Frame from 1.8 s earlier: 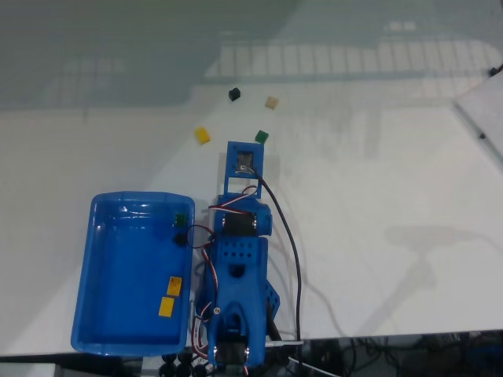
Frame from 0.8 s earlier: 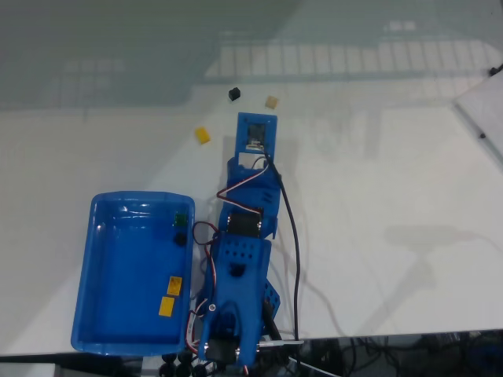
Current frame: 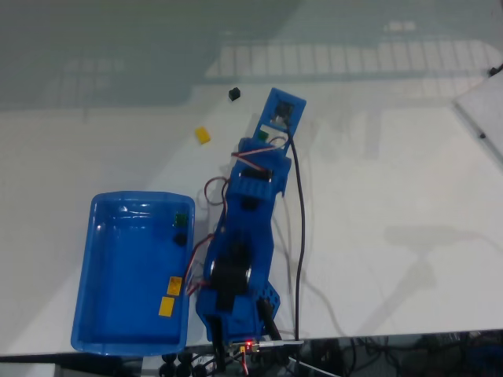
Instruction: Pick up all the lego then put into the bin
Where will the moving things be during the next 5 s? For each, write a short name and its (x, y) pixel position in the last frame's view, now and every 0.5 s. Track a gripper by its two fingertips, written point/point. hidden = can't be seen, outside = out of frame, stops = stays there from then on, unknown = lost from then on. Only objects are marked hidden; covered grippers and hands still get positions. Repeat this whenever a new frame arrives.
green lego brick: (262, 137) hidden hidden hidden (200, 105) hidden (145, 291) stops
gripper: (272, 149)/(252, 139) (275, 137)/(257, 126) (271, 139)/(254, 129) (269, 139)/(265, 137) (224, 99)/(218, 96) (124, 207)/(118, 210) (130, 234)/(102, 252) (202, 134)/(172, 134) (218, 138)/(193, 140) (213, 135)/(190, 138) (213, 133)/(191, 136)

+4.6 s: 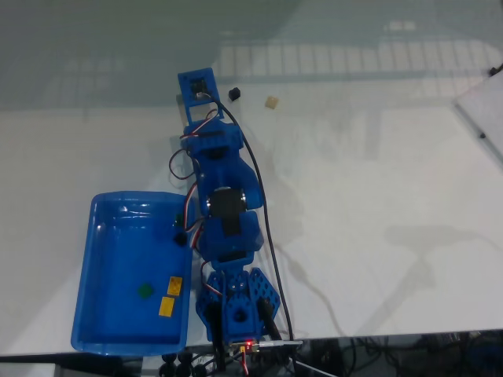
gripper: (213, 134)/(190, 137) (213, 132)/(192, 135) (213, 132)/(207, 133) (181, 106)/(175, 106) (121, 223)/(115, 227) (135, 219)/(101, 242) (225, 100)/(192, 85) (246, 87)/(227, 63) (246, 93)/(232, 75) (240, 99)/(228, 85) (239, 99)/(232, 92)

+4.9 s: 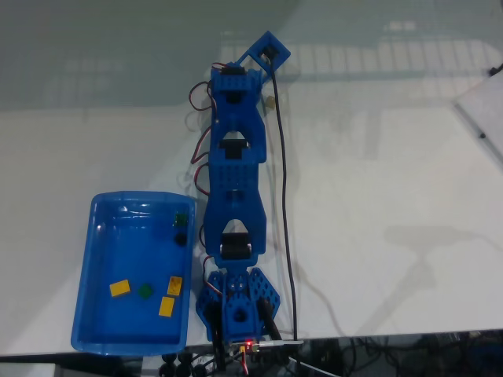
gripper: (239, 98)/(231, 89) (239, 97)/(237, 95) (179, 91)/(175, 89) (126, 223)/(122, 225) (140, 213)/(102, 232) (242, 102)/(213, 84) (287, 100)/(261, 84) (285, 103)/(260, 89) (284, 103)/(267, 95) (283, 102)/(266, 95) (281, 106)/(270, 101)

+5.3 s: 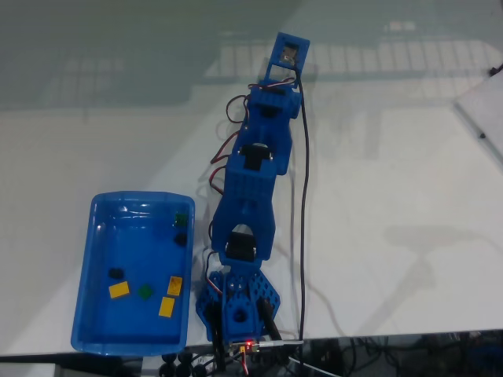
gripper: (281, 105)/(276, 104) (251, 60)/(246, 57) (128, 182)/(122, 184) (140, 258)/(126, 271) (146, 176)/(109, 189) (257, 129)/(256, 129) (260, 166)/(260, 166) (249, 197)/(249, 197) (248, 203)/(248, 203) stops

